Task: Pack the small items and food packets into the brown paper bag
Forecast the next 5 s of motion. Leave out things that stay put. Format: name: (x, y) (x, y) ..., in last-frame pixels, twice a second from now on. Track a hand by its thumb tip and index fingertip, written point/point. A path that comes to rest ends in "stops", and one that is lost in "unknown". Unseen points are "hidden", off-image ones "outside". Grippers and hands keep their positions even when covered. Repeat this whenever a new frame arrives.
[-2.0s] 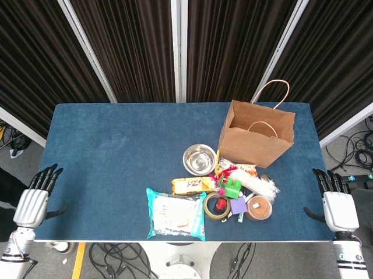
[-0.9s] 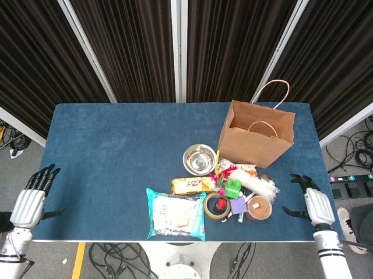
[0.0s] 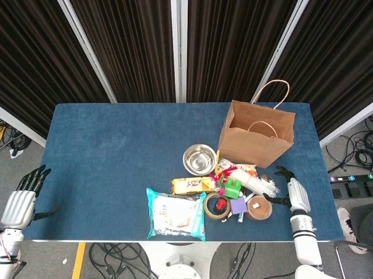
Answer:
bundle of clear straws: (249, 180) (249, 180) (248, 177) (255, 176) (274, 175) (292, 175) (311, 154) (317, 126) (297, 117) (269, 128) (248, 126)
left robot hand: (59, 208)/(51, 169) (57, 207)/(49, 168) (55, 209)/(48, 170) (55, 212)/(48, 172) (60, 209)/(54, 170) (65, 208)/(60, 168) (67, 207)/(63, 167) (68, 206)/(64, 167) (68, 204)/(62, 166) (63, 207)/(58, 169) (64, 209)/(59, 169)
right robot hand: (264, 194)/(274, 173) (256, 194)/(265, 173) (254, 191)/(260, 176) (264, 186)/(269, 174) (284, 182)/(290, 168) (305, 187)/(312, 169) (326, 167)/(334, 148) (330, 135)/(337, 116) (310, 124)/(316, 105) (285, 131)/(292, 95) (282, 123)/(297, 73)

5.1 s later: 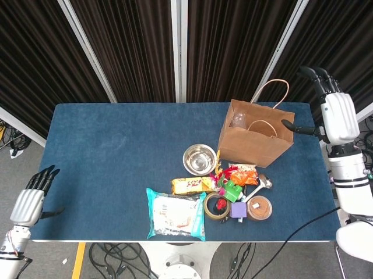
clear jar of rubber bands: (259, 208) (259, 208) (259, 208) (259, 208) (259, 208) (259, 207) (258, 199) (256, 171) (259, 125) (271, 103) (274, 113)
left robot hand: (65, 209)/(59, 169) (65, 208)/(60, 168) (65, 209)/(60, 170) (59, 211)/(52, 172) (58, 205)/(50, 168) (59, 200)/(51, 163) (59, 201)/(50, 163) (61, 199)/(52, 162) stops
right robot hand: (283, 121)/(300, 69) (260, 161)/(261, 114) (266, 197)/(256, 159) (268, 216)/(257, 182) (265, 222)/(254, 189) (262, 222)/(251, 189) (262, 214)/(251, 181) (260, 189)/(249, 152) (262, 146)/(254, 104) (272, 123)/(273, 83) (276, 132)/(278, 93)

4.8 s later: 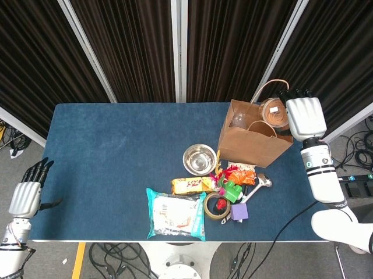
purple cube: (239, 212) (239, 212) (239, 212) (239, 212) (239, 212) (239, 212) (239, 212) (239, 212) (239, 212) (240, 209) (250, 187)
left robot hand: (62, 198)/(54, 161) (62, 199)/(54, 161) (63, 199)/(55, 161) (64, 199)/(56, 160) (65, 203)/(57, 165) (61, 202)/(52, 164) (60, 201)/(50, 164) (57, 203)/(47, 165) (55, 204)/(45, 167) (55, 205)/(44, 168) (59, 203)/(48, 166)
right robot hand: (276, 131)/(279, 95) (276, 132)/(277, 90) (272, 115)/(280, 62) (239, 143)/(237, 93) (254, 216)/(238, 179) (251, 226)/(240, 189) (248, 226)/(240, 192) (244, 226)/(237, 196) (242, 225)/(236, 200) (241, 219)/(238, 199) (251, 199)/(249, 177)

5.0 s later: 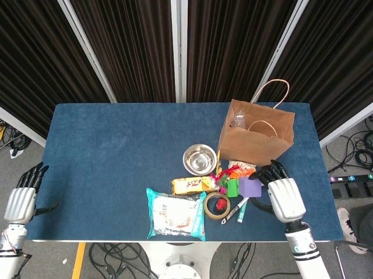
purple cube: (250, 187) (261, 138) (279, 111) (276, 113) hidden hidden hidden hidden hidden hidden hidden
left robot hand: (59, 203)/(48, 166) (59, 202)/(50, 164) (59, 200)/(50, 163) (59, 201)/(49, 163) (59, 200)/(49, 163) (60, 200)/(50, 163) (62, 200)/(52, 163) (59, 200)/(48, 162) (55, 200)/(44, 163) (54, 201)/(42, 164) (52, 202)/(40, 165)
right robot hand: (251, 199)/(249, 177) (261, 153)/(264, 130) (278, 124)/(281, 100) (275, 126)/(278, 101) (268, 131)/(275, 101) (271, 122)/(286, 89) (276, 175)/(282, 144) (266, 202)/(266, 173) (250, 202)/(246, 172) (240, 202)/(236, 172) (236, 203)/(232, 175)

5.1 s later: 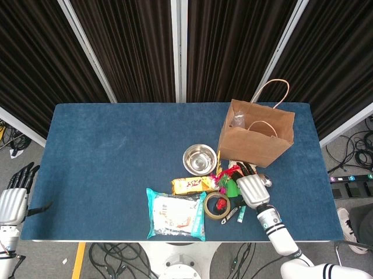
green toy block: (234, 188) (234, 188) (234, 188) (237, 182) (247, 162) (259, 126) (284, 103) (276, 118) (263, 131) (268, 134) (268, 134)
left robot hand: (52, 202)/(40, 166) (52, 202)/(40, 166) (53, 202)/(40, 166) (54, 201)/(42, 165) (56, 202)/(46, 165) (57, 201)/(47, 163) (58, 200)/(48, 163) (57, 200)/(47, 163) (56, 201)/(46, 164) (58, 199)/(48, 162) (59, 199)/(50, 162)
right robot hand: (235, 203)/(232, 176) (235, 199)/(232, 176) (235, 199)/(231, 176) (240, 193)/(237, 170) (249, 178)/(247, 150) (260, 144)/(261, 113) (282, 120)/(287, 90) (277, 130)/(282, 101) (276, 130)/(287, 93) (283, 112)/(301, 68) (274, 164)/(280, 121)

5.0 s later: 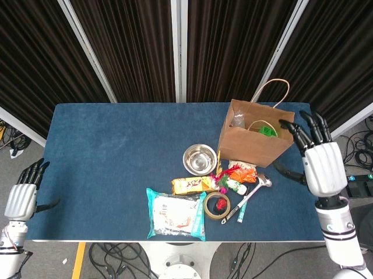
left robot hand: (59, 199)/(50, 162) (61, 196)/(48, 158) (50, 202)/(36, 164) (49, 203)/(34, 166) (50, 203)/(36, 166) (50, 203)/(37, 166) (50, 203)/(36, 166) (49, 203)/(35, 166) (47, 203)/(32, 166) stops
right robot hand: (274, 164)/(280, 121) (263, 201)/(258, 165) (247, 195)/(240, 163) (246, 191)/(238, 161) (248, 190)/(242, 165) (248, 190)/(244, 175) (248, 192)/(247, 181) stops

